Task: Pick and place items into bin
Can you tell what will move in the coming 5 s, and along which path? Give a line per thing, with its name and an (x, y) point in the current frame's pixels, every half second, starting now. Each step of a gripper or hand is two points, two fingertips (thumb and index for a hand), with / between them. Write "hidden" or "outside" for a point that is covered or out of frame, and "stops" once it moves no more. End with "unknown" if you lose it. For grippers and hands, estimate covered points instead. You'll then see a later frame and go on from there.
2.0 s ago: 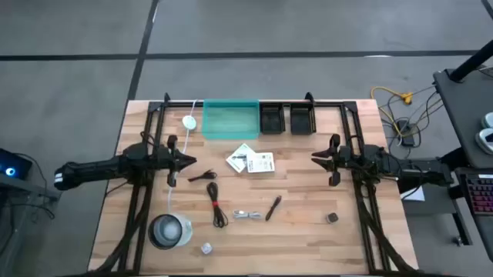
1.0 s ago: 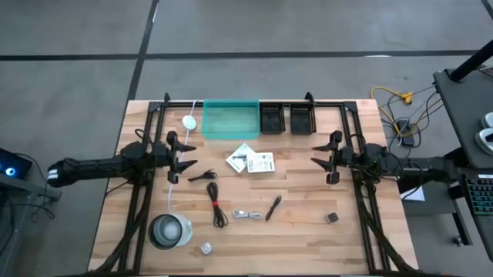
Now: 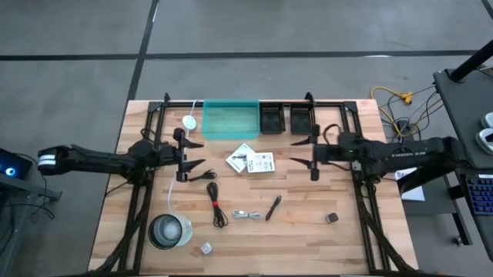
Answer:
white card with printed text: (260, 162) (260, 162) (260, 162) (260, 162) (260, 162) (261, 161) (263, 156) (261, 146) (264, 135) (280, 127) (297, 119)
robot's right gripper: (288, 157)/(288, 146) (272, 167)/(272, 156) (259, 176)/(259, 166) (254, 175)/(253, 166) (256, 172)/(256, 164) (257, 169)/(257, 163) (260, 162)/(260, 161) (259, 157)/(259, 157) (256, 140)/(256, 140) (274, 119)/(274, 119) (290, 111)/(290, 111)

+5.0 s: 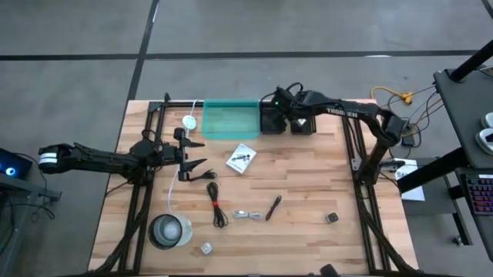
white card with printed text: (297, 119) (302, 117) (306, 115) (305, 118) (305, 118) (300, 120) stops
robot's right gripper: (290, 111)/(290, 111) (293, 109)/(293, 109) (298, 107)/(298, 107) (298, 111)/(299, 111) (299, 110)/(300, 109) (296, 108)/(300, 107) (276, 106)/(280, 104) (258, 129)/(259, 125) (249, 156)/(246, 149) (249, 166)/(246, 160) (247, 167)/(244, 162)

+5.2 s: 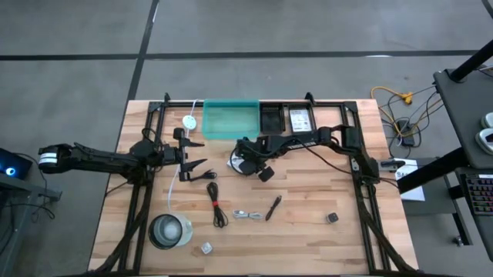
white booklet with product picture: (241, 158) (247, 156) (257, 138) (270, 117) (284, 117) (297, 116) (303, 116) stops
passerby's hand: outside outside outside outside outside (48, 200)/(61, 194) (48, 135)/(60, 137) outside outside outside outside
robot's right gripper: (250, 166)/(247, 162) (255, 164)/(255, 163) (250, 150)/(250, 150) (267, 115)/(267, 115) (288, 105)/(288, 105) (293, 113)/(293, 113) (294, 117)/(295, 117) (294, 116)/(296, 116) (291, 119)/(296, 117) (293, 146)/(295, 141) (302, 196)/(303, 186)

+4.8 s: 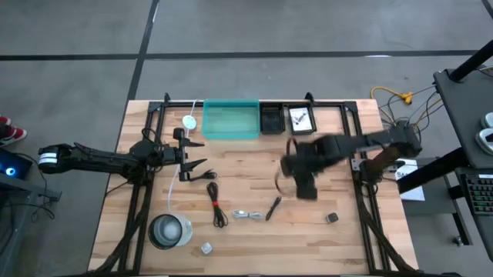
black charger cube: (332, 218) hidden hidden hidden hidden hidden hidden hidden (316, 215) (295, 209) (285, 204)
robot's right gripper: (298, 181)/(298, 174) (310, 216)/(319, 205) (324, 227)/(336, 218) (329, 227)/(342, 219) (329, 224)/(342, 217) (327, 222)/(339, 215) (327, 223)/(337, 216) (328, 222)/(336, 217) (314, 224)/(318, 219) (297, 209)/(299, 203) (285, 217)/(285, 210)

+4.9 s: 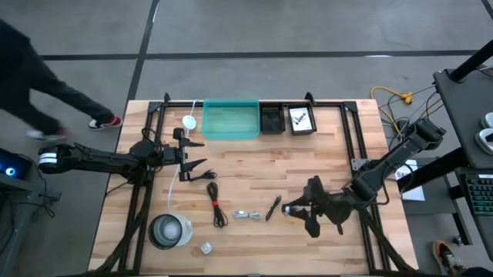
black charger cube: (287, 209) (280, 181) (273, 153) (273, 122) hidden hidden hidden hidden hidden (267, 121) (267, 121)
robot's right gripper: (288, 213)/(289, 206) (279, 212)/(278, 204) (273, 157)/(276, 151) (272, 125)/(276, 122) (270, 119)/(275, 117) (272, 125)/(277, 121) (274, 125)/(278, 122) (273, 126)/(280, 120) (258, 136)/(261, 126) (271, 163)/(272, 152) (294, 160)/(294, 149)

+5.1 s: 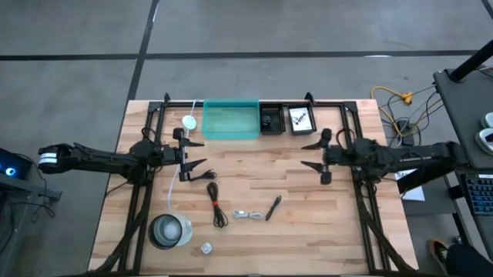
robot's left gripper: (205, 145)/(207, 158) (219, 151)/(218, 163) (236, 172)/(234, 184) (233, 208)/(235, 219) (225, 229)/(232, 239) (211, 240)/(221, 248) (207, 243)/(215, 251) (204, 244)/(212, 253) (202, 245)/(210, 254) (204, 249)/(211, 256) (207, 251)/(211, 257)

